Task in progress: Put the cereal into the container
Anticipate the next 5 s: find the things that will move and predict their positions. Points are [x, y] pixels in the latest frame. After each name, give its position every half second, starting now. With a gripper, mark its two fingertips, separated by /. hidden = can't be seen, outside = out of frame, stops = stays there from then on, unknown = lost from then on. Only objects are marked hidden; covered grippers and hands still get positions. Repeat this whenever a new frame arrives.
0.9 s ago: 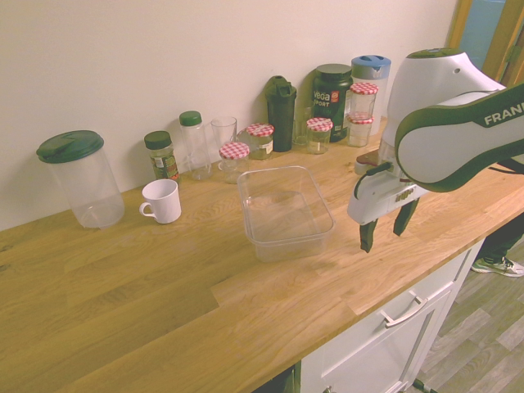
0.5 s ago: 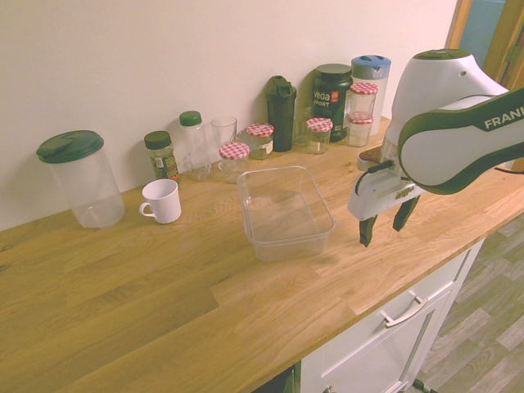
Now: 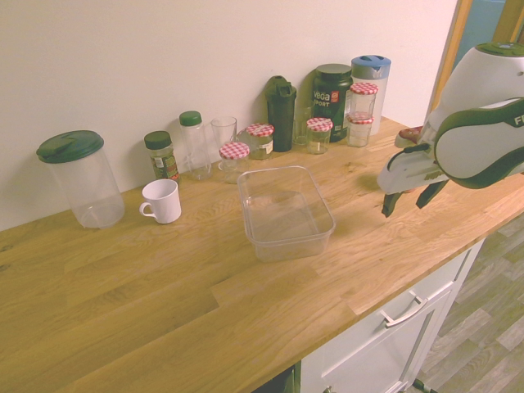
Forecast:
red cereal cup: [404, 173] [404, 173] [404, 172] [404, 172] [404, 170] [402, 168] [401, 167] [401, 164] [384, 148] [345, 144] [305, 165]
robot gripper: [386, 217]/[419, 208] [407, 203]/[441, 197] [401, 193]/[435, 188] [392, 182]/[426, 180] [389, 178]/[421, 175] [387, 175]/[417, 173] [387, 174]/[414, 171] [388, 171]/[414, 168] [370, 156]/[398, 151] [331, 154]/[359, 145] [292, 176]/[319, 164]

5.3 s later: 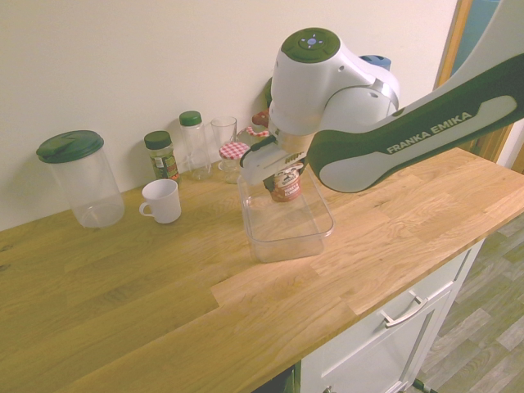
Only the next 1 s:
red cereal cup: [284, 179] [285, 189] [286, 198]
robot gripper: [271, 191]/[298, 177] [272, 200]/[299, 186] [274, 209]/[299, 195]

